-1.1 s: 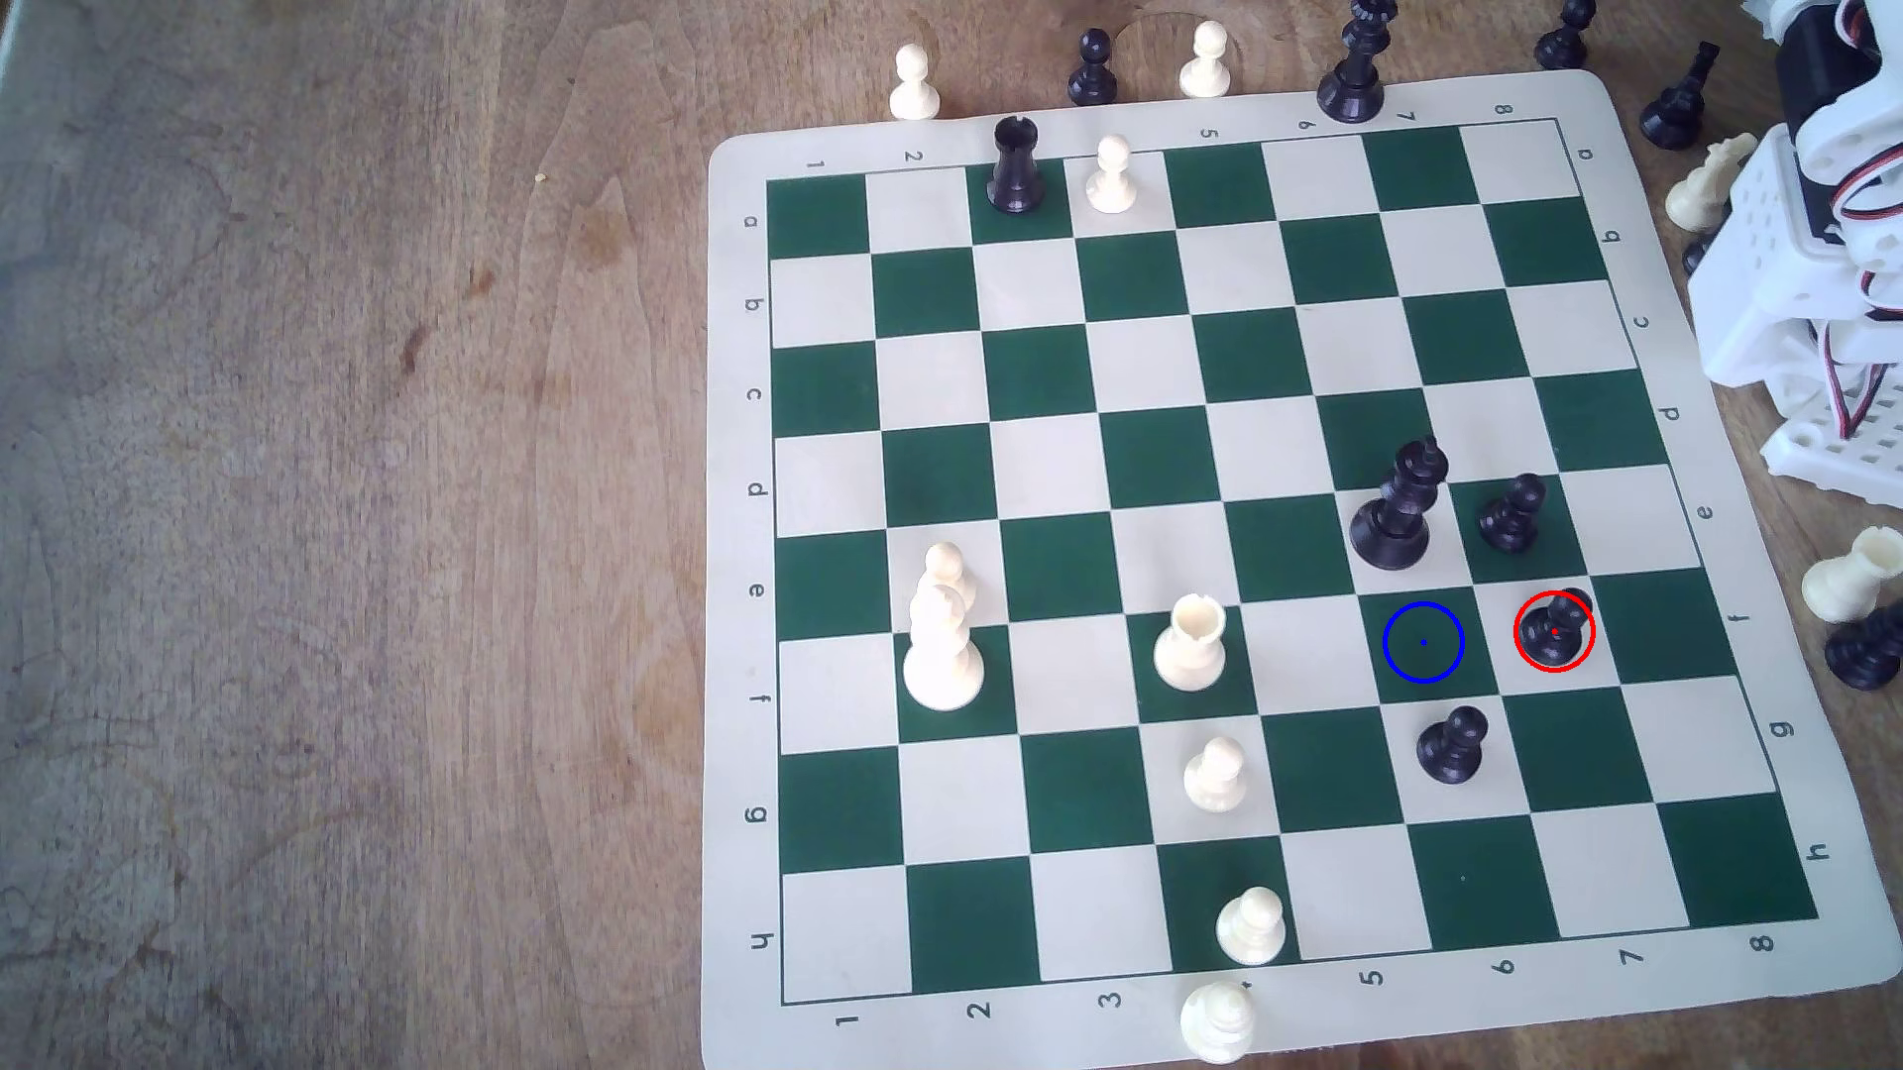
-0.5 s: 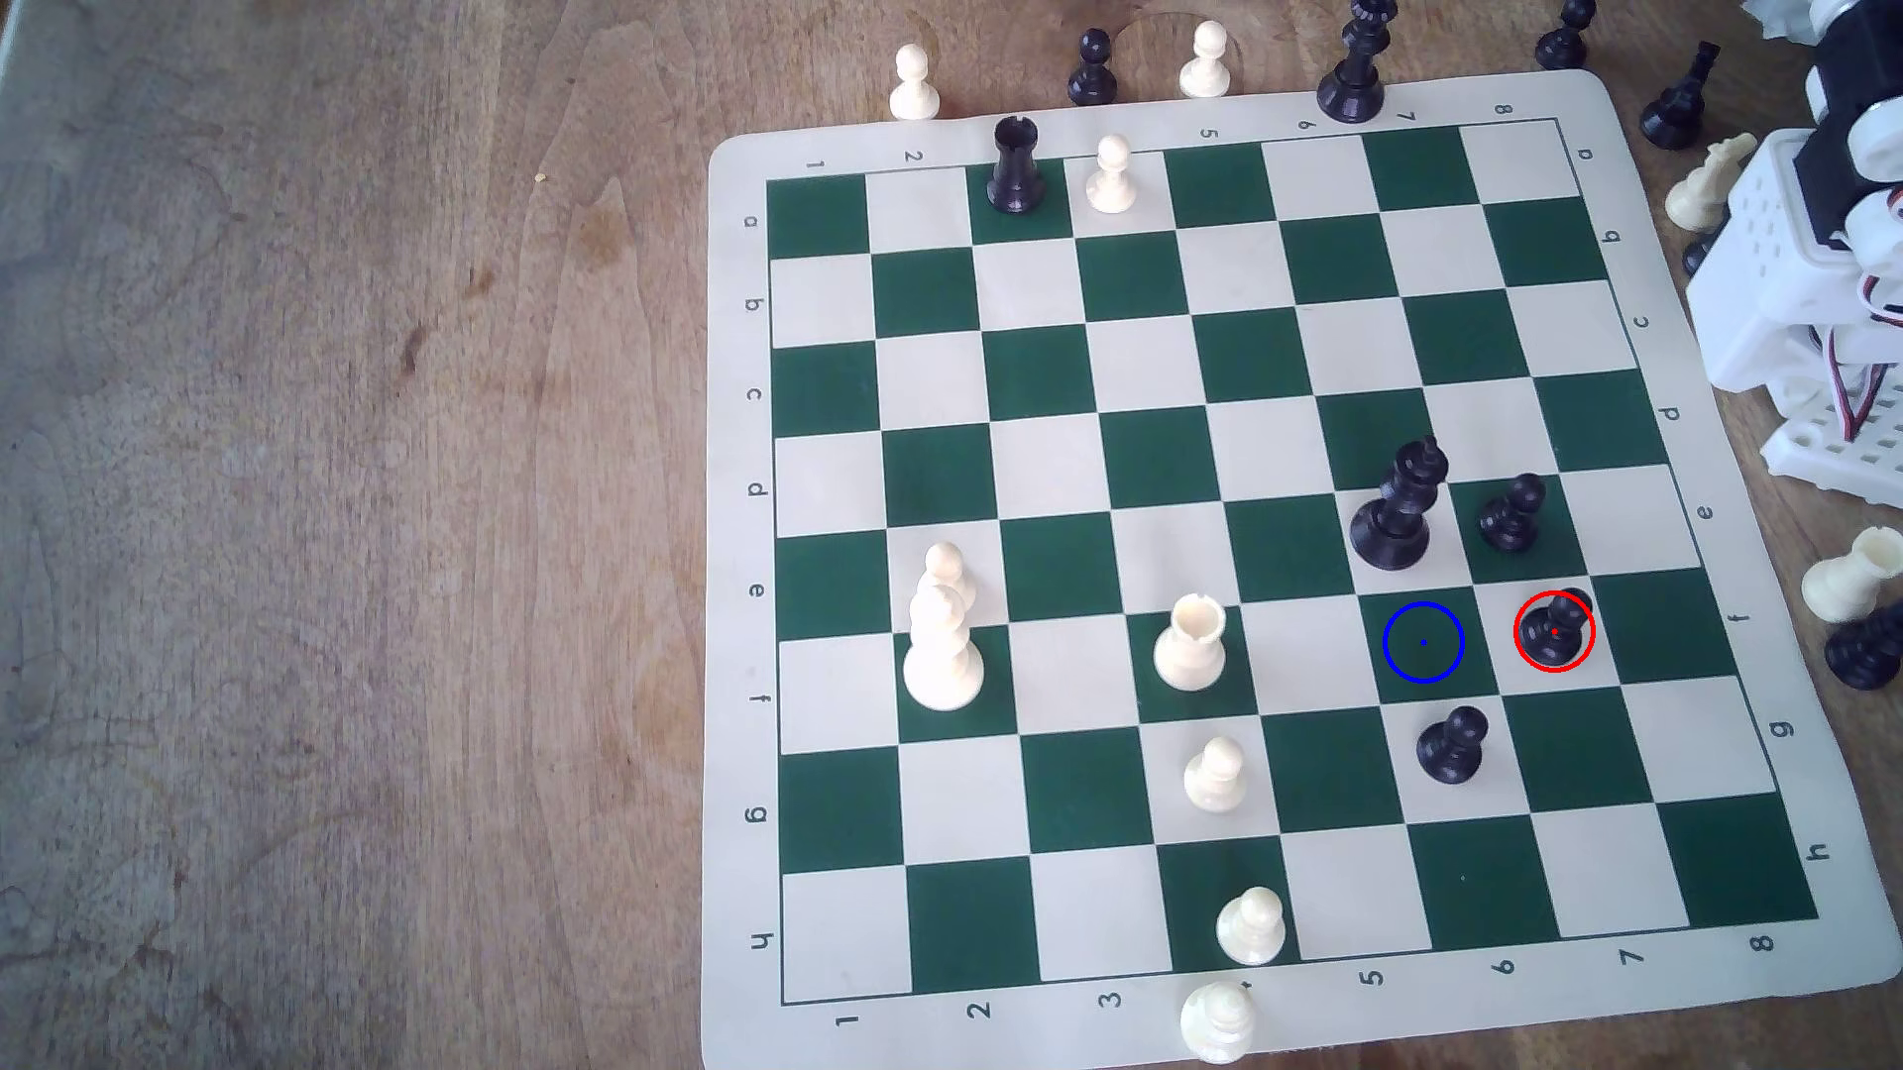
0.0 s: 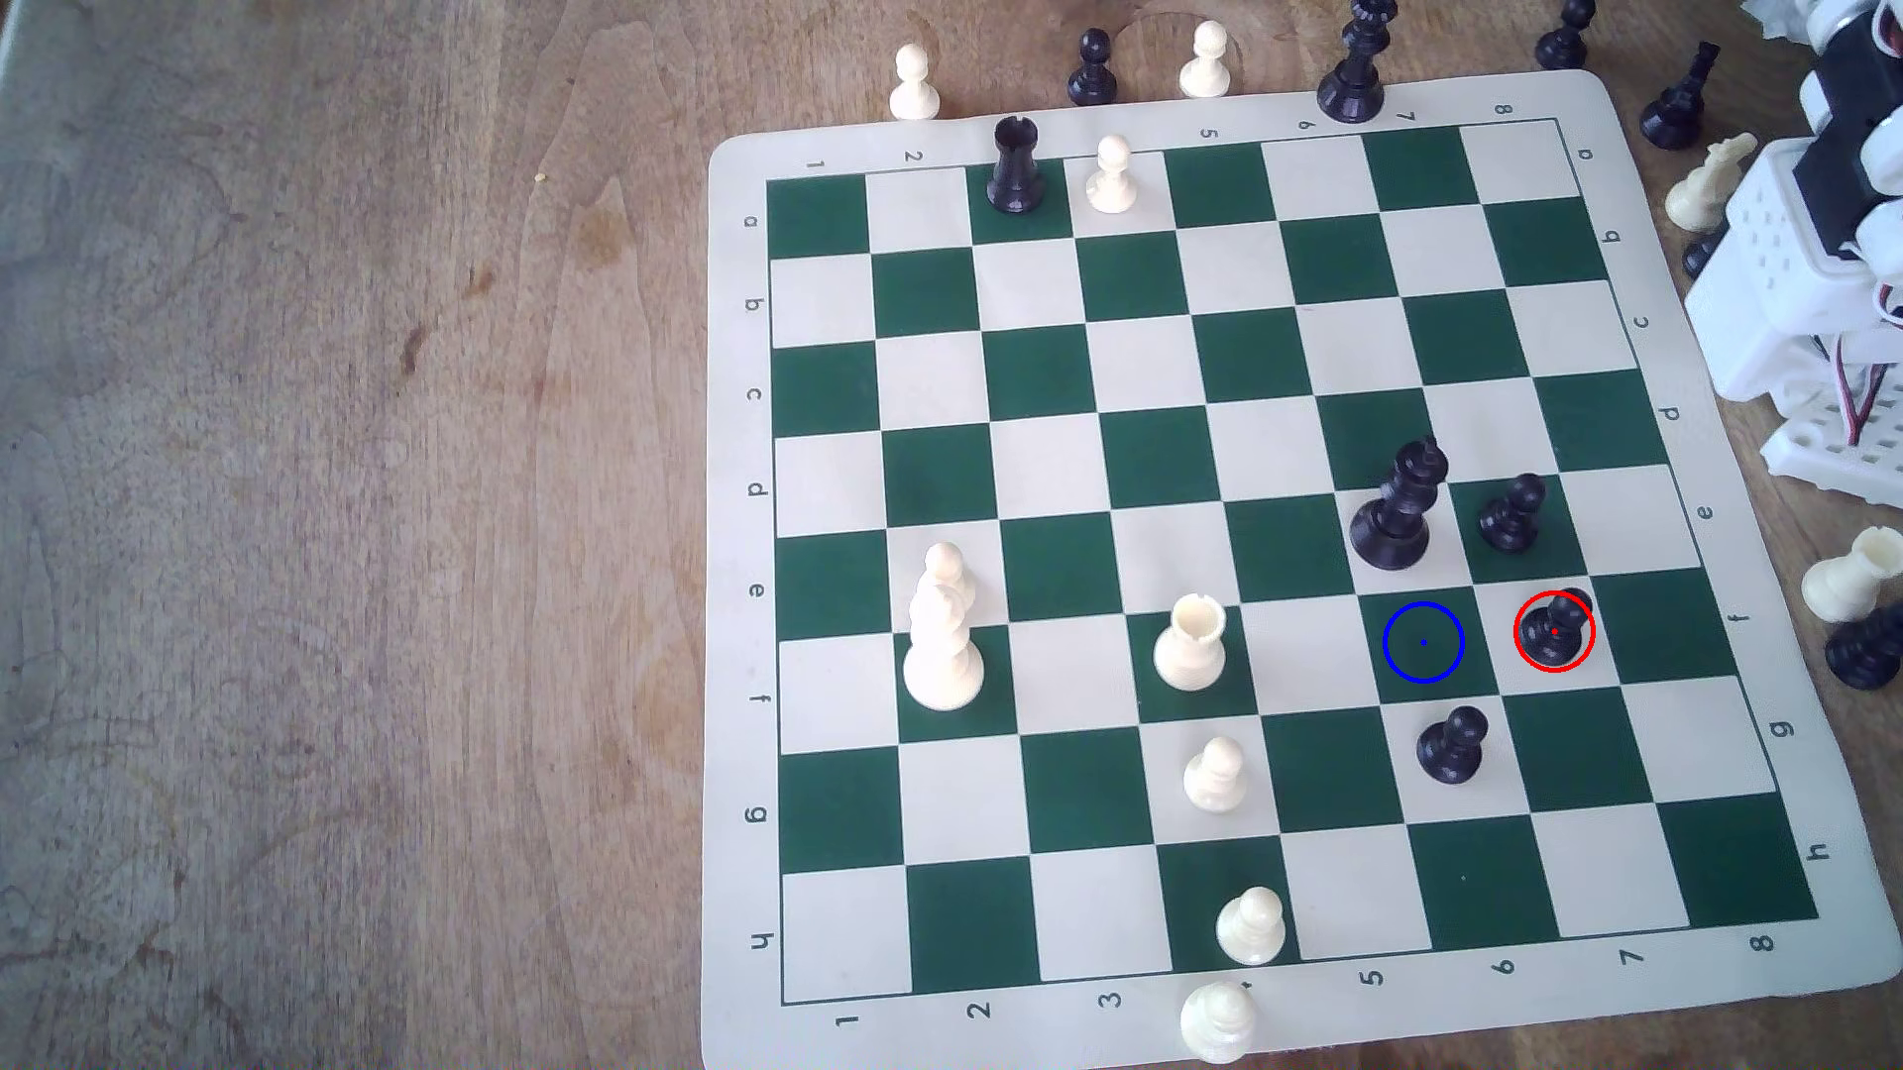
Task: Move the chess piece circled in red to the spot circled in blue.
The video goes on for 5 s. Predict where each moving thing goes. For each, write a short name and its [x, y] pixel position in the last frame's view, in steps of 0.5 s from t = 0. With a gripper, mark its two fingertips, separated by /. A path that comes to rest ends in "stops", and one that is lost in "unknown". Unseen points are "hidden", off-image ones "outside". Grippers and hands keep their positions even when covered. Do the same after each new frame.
black pawn: [1555, 627] [1555, 627] [1555, 627] [1555, 627] [1555, 627] [1555, 627] [1555, 627] [1555, 627] [1555, 625] [1551, 612] [1524, 584]
gripper: outside [1426, 102]/[1426, 102] [1440, 323]/[1440, 322] [1651, 483]/[1646, 478] [1601, 603]/[1569, 568] [1585, 609]/[1544, 561] [1570, 625]/[1530, 577] [1572, 625]/[1537, 583] [1571, 627]/[1539, 589] [1570, 627]/[1559, 613] [1563, 588]/[1551, 573]

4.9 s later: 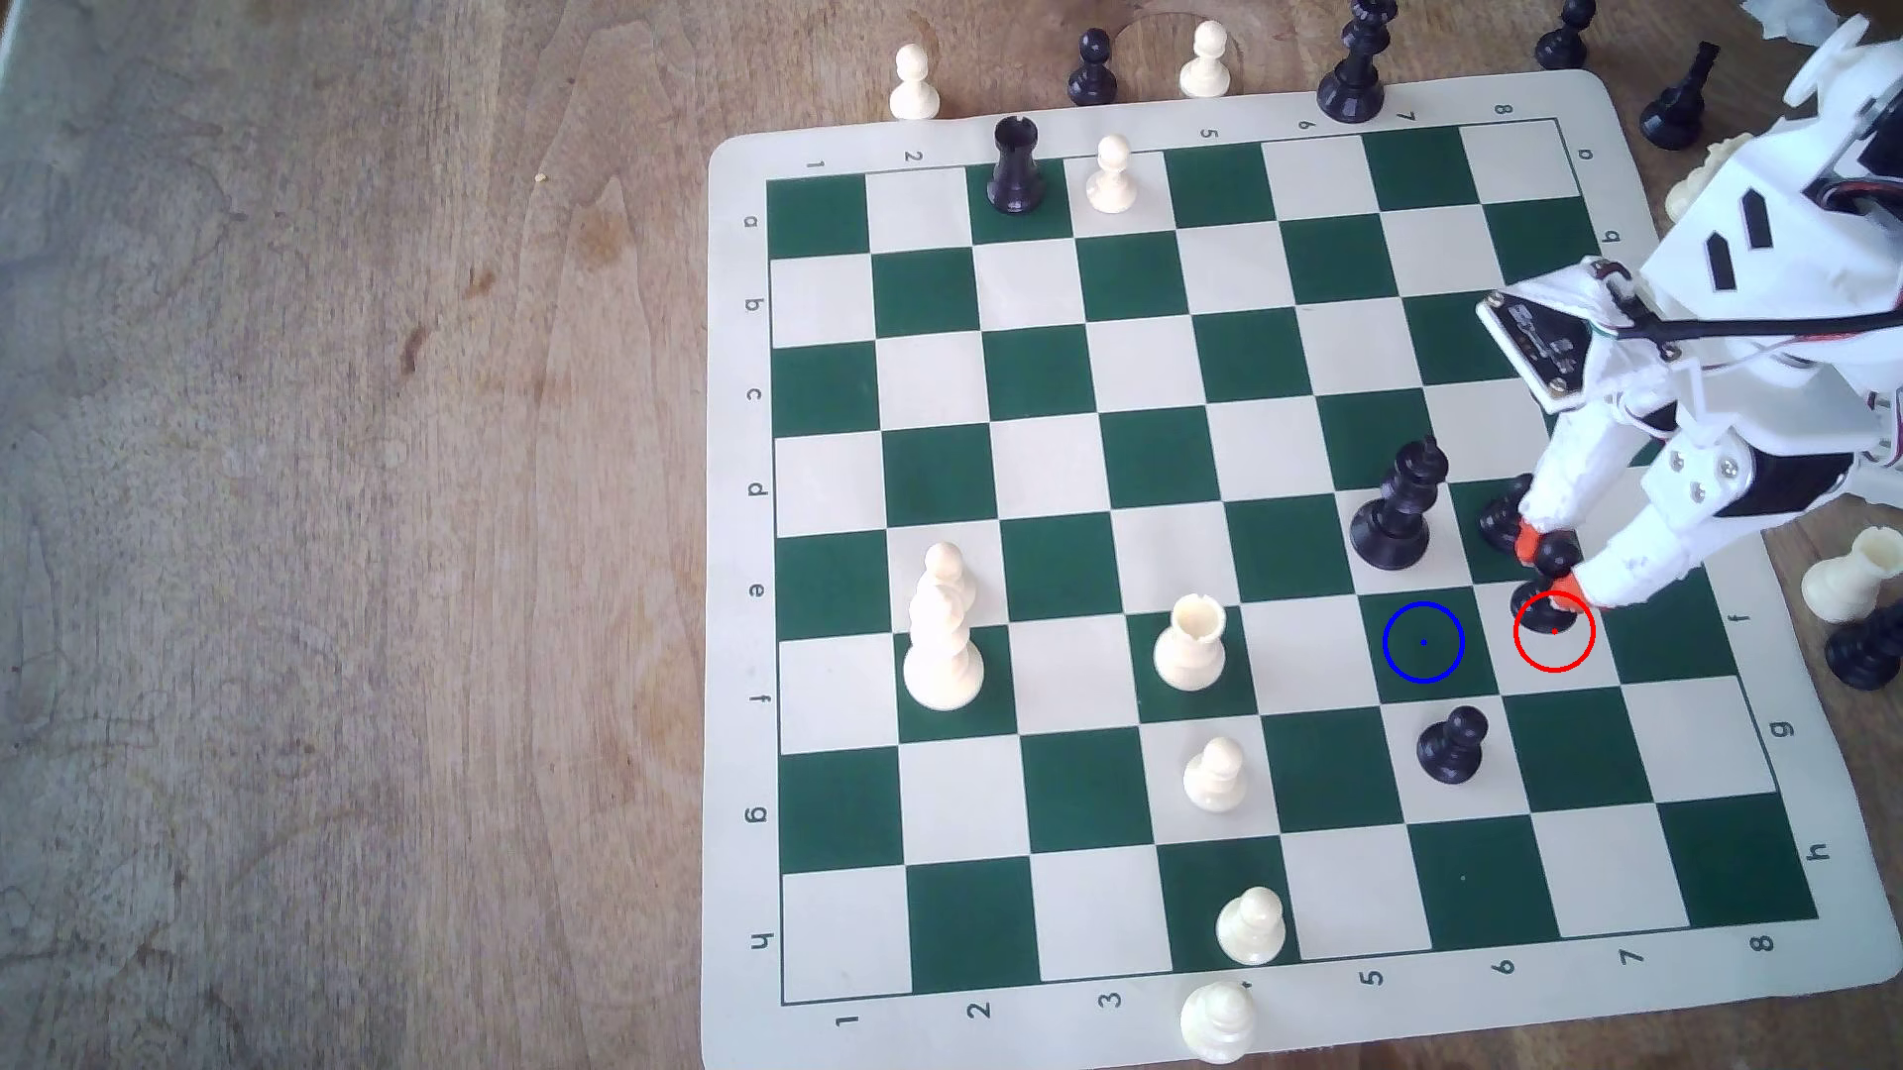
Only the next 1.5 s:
black pawn: [1546, 586] [1433, 577] [1429, 599] [1426, 621]
gripper: [1571, 607]/[1559, 592] [1452, 570]/[1442, 555] [1446, 640]/[1437, 625] [1449, 641]/[1439, 626]

